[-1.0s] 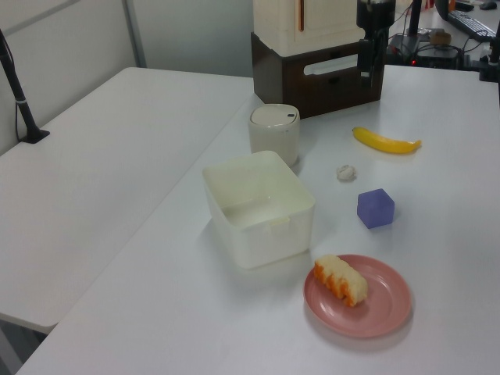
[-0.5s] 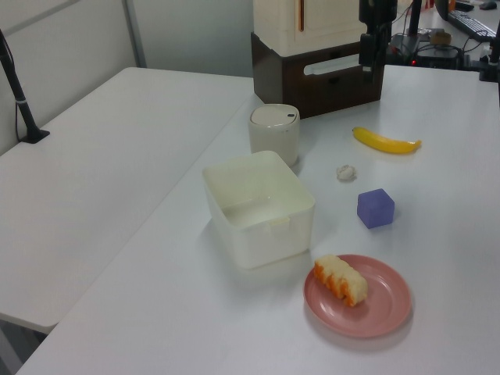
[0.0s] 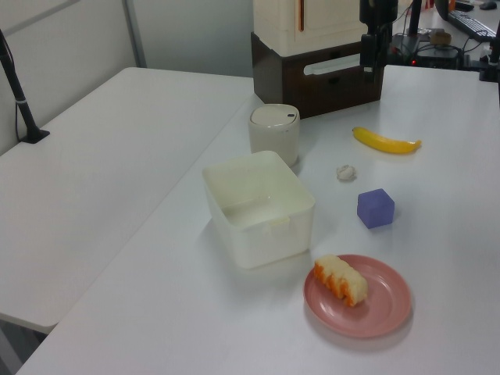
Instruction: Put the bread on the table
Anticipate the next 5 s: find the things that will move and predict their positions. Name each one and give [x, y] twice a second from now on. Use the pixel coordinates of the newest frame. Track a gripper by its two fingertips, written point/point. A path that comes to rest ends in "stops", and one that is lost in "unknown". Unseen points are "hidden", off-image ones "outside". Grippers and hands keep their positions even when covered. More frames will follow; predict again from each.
toasted bread roll: [341, 280] [341, 280] [341, 280] [341, 280] [339, 283] [343, 275] [354, 223] [367, 181] [383, 187] stops
gripper: [381, 67]/[370, 82] [378, 80]/[367, 96] [359, 141]/[346, 161] [361, 212]/[337, 234] [346, 272]/[321, 296] [339, 285]/[329, 296] [361, 220]/[359, 223] [361, 170]/[360, 172] [370, 143]/[360, 157] [372, 101]/[363, 114] [371, 74]/[362, 87]

